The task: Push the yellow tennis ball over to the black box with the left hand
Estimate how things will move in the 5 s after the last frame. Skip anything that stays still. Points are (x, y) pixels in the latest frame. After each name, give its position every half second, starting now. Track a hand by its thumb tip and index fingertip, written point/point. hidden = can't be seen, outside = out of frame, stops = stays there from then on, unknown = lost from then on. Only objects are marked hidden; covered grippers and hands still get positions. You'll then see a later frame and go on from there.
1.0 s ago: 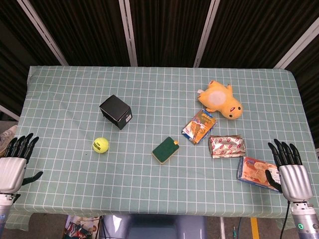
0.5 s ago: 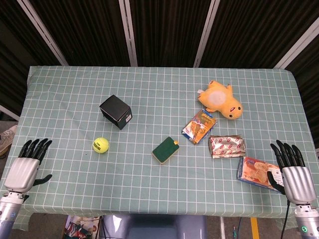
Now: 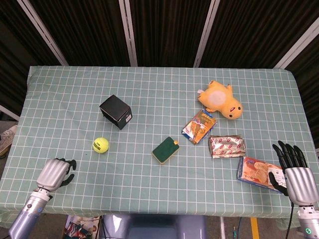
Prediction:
yellow tennis ball: (101, 145) (101, 145) (101, 143) (103, 139) (105, 135) (107, 131) (110, 127) (113, 124) hidden (116, 116) hidden
left robot hand: (74, 175)/(74, 168) (90, 168)/(92, 162) (100, 165)/(102, 159) (102, 161)/(104, 154) (103, 156)/(106, 150) (102, 151)/(106, 144) (103, 149)/(109, 138) (105, 147)/(113, 132) (106, 144)/(115, 126) (107, 142)/(116, 122) (108, 141)/(116, 121)
right robot hand: (270, 173)/(273, 145) (271, 172)/(274, 144) (271, 171)/(275, 144) (273, 170)/(277, 142) (274, 170)/(278, 142) stops

